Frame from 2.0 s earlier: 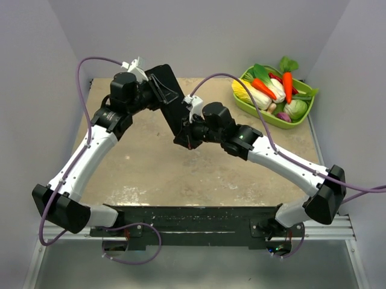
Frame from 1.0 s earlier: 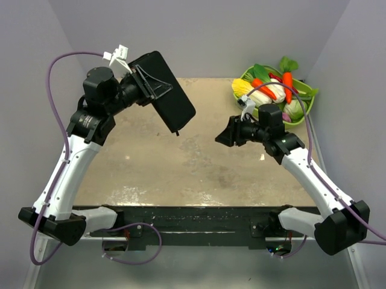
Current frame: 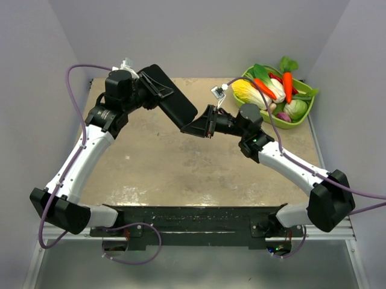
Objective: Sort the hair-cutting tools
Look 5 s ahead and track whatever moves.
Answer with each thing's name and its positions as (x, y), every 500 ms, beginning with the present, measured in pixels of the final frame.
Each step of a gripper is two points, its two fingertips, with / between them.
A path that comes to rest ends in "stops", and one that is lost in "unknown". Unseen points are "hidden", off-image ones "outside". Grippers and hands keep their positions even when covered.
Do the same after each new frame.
black zippered tool case: (168, 96) (167, 96) (169, 97) (173, 100) (170, 100) (161, 96) (150, 83) (156, 89) (157, 90) stops
robot's left gripper: (169, 93)/(172, 90) (169, 93)/(172, 89) (166, 92)/(169, 89) (171, 99)/(174, 95) (170, 96)/(173, 93) (170, 97)/(173, 94) (154, 78)/(156, 75) (160, 85)/(162, 82) (161, 89)/(163, 86) stops
robot's right gripper: (181, 129)/(182, 129) (180, 129)/(180, 129) (169, 132)/(169, 132) (193, 130)/(193, 130) (184, 133)/(184, 133) (191, 133)/(191, 133) (229, 133)/(231, 133) (190, 132)/(192, 131) (176, 127)/(177, 126) (171, 131)/(171, 130) (170, 130)/(170, 129)

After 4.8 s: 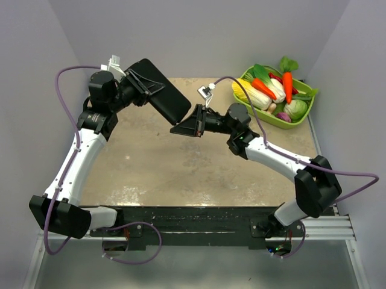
black zippered tool case: (158, 92) (157, 93) (164, 98) (159, 94) (166, 95) (173, 100) (180, 109) (198, 128) (206, 137) (205, 139) (202, 141)
robot's left gripper: (161, 88)/(163, 85) (160, 90)/(162, 87) (166, 94)/(168, 91) (159, 87)/(161, 84) (163, 83)/(165, 80) (176, 95)/(176, 92) (181, 104)/(181, 102) (202, 131)/(204, 128) (208, 137)/(212, 135) (186, 142)/(204, 141) (166, 128)/(186, 125)
robot's right gripper: (170, 130)/(171, 130) (170, 130)/(170, 130) (187, 130)/(187, 130) (226, 129)/(226, 129) (212, 121)/(220, 119) (216, 105)/(214, 110) (205, 107)/(201, 113) (218, 107)/(226, 107) (233, 133)/(246, 134) (233, 139)/(243, 141) (226, 145)/(226, 145)

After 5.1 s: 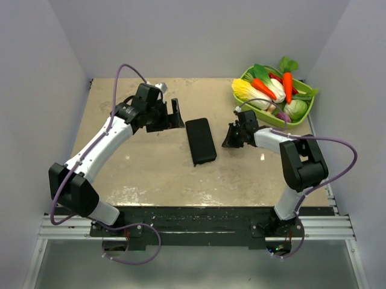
black zippered tool case: (201, 141) (200, 140) (193, 141) (191, 141) (191, 141) (191, 141) (191, 141) (193, 141) (194, 141) (196, 141) (198, 141)
robot's left gripper: (164, 129)/(184, 126) (160, 135)/(180, 132) (156, 132)/(175, 128) (156, 143)/(175, 139) (161, 150)/(179, 146) (164, 150)/(181, 146) (173, 146)/(177, 145) (176, 144)/(179, 144) (179, 144)/(181, 143) (180, 142)/(183, 142) (183, 141)/(185, 141)
robot's right gripper: (223, 145)/(223, 145) (209, 141)/(209, 141) (178, 143)/(178, 143) (180, 151)/(180, 151) (190, 150)/(190, 150) (192, 154)/(192, 154) (193, 156)/(193, 156) (190, 157)/(190, 157) (191, 158)/(191, 158) stops

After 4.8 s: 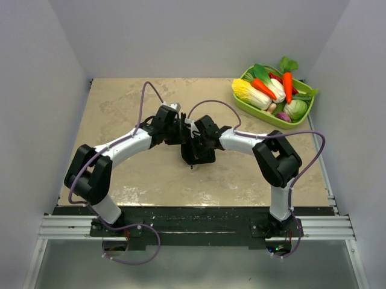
black zippered tool case: (197, 141) (199, 141) (201, 140) (209, 140) stops
robot's left gripper: (183, 141)/(185, 141) (185, 140)/(187, 140) (186, 136)/(188, 136) (206, 132)/(213, 133) (217, 147)/(226, 149) (217, 147)/(226, 150) (193, 146)/(203, 148) (186, 140)/(197, 141) (186, 134)/(197, 135) (184, 134)/(194, 134) (184, 139)/(196, 139)
robot's right gripper: (191, 160)/(191, 160) (196, 165)/(196, 165) (206, 172)/(206, 172) (217, 147)/(223, 147) (225, 144)/(232, 144) (225, 137)/(233, 137) (203, 132)/(210, 133) (210, 121)/(219, 122) (225, 131)/(235, 133) (222, 137)/(232, 137) (222, 139)/(232, 139)

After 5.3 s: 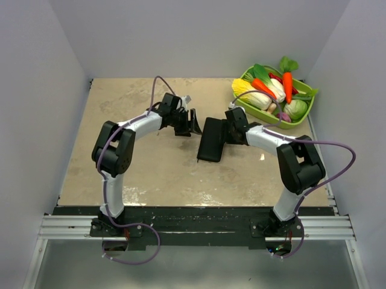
black zippered tool case: (212, 140) (213, 140) (213, 140) (217, 139) (219, 138) (220, 138) (217, 129) (208, 112) (202, 105) stops
robot's left gripper: (191, 136)/(202, 134) (197, 141)/(208, 138) (203, 137)/(212, 133) (211, 134)/(220, 132) (217, 140)/(223, 138) (223, 148)/(225, 146) (221, 144)/(224, 143) (210, 116)/(214, 114) (203, 117)/(207, 115) stops
robot's right gripper: (222, 140)/(232, 141) (223, 141)/(233, 141) (224, 141)/(234, 142) (228, 141)/(238, 143) (231, 143)/(241, 145) (234, 143)/(244, 146) (235, 141)/(245, 144) (220, 140)/(226, 143) (201, 138)/(205, 142) (197, 134)/(201, 138) (194, 132)/(197, 134)

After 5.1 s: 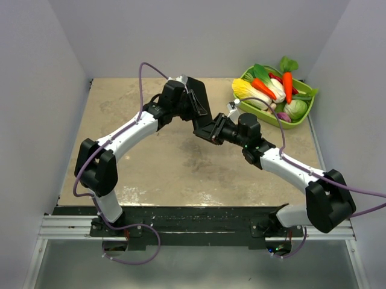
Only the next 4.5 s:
black zippered tool case: (200, 105) (199, 106) (200, 113) (200, 114) (199, 113) (192, 105) (175, 105) (170, 99) (169, 97) (168, 97)
robot's left gripper: (202, 114)/(206, 113) (201, 114)/(206, 112) (201, 121)/(206, 119) (202, 122)/(206, 121) (200, 121)/(204, 119) (195, 113)/(199, 111) (178, 112)/(182, 110) (174, 107)/(179, 105) stops
robot's right gripper: (195, 131)/(196, 133) (195, 133)/(195, 133) (198, 143)/(198, 143) (201, 145)/(201, 145) (204, 143)/(204, 143) (198, 139)/(198, 139) (176, 138)/(176, 138) (174, 133)/(174, 133) (180, 127)/(180, 127) (180, 128)/(180, 128)

